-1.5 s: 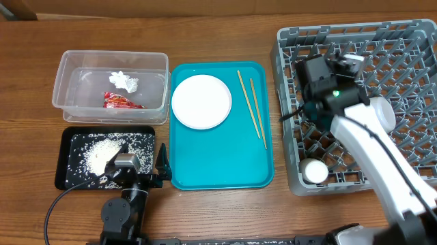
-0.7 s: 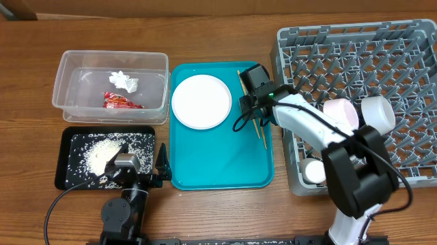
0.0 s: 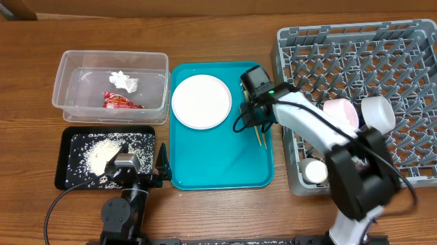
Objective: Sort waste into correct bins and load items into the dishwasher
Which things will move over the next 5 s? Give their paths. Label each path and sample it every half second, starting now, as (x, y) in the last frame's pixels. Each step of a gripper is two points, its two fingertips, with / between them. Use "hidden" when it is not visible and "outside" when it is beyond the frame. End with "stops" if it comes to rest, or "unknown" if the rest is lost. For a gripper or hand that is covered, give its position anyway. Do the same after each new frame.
wooden chopstick: (258, 114) (258, 114) (258, 114) (258, 113) (259, 112) (259, 112) (259, 112) (259, 112) (259, 112) (258, 113) (257, 88)
grey dish rack: (361, 107) (358, 107) (355, 108) (354, 108) (354, 108) (357, 108) (360, 107) (369, 105) stops
small pink bowl: (341, 118) (338, 118) (334, 119) (333, 119) (333, 119) (336, 119) (340, 118) (350, 118) stops
robot's right gripper: (254, 115)/(254, 115) (292, 86)/(292, 86) (275, 98)/(286, 96) (245, 107)/(254, 103) (254, 113)/(256, 112) (252, 118)/(257, 116) (256, 110)/(264, 108) (268, 109)/(277, 107) (251, 107)/(263, 103) (259, 114)/(259, 114) (263, 86)/(263, 86)

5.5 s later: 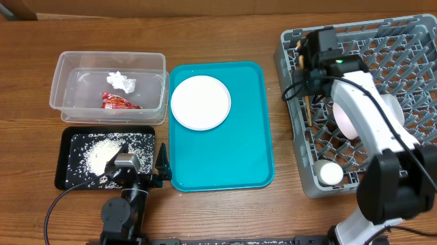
pale pink plate: (201, 102) (201, 102) (201, 102) (208, 109) (285, 46) (351, 41) (332, 65) (329, 70) stops
robot's right gripper: (304, 87)/(304, 87) (246, 96)/(260, 92) (227, 109)/(238, 110) (239, 110)/(239, 110) (329, 53)/(329, 53) (374, 53)/(374, 53) (348, 64)/(357, 63) (294, 81)/(339, 78) (295, 129)/(340, 111) (345, 107)/(397, 108) (334, 140)/(374, 144)

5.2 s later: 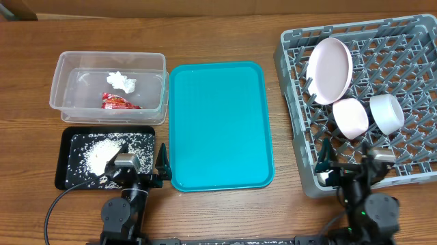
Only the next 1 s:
robot's right gripper: (325, 138)/(361, 142) (318, 135)/(353, 137) (318, 135)/(353, 137)

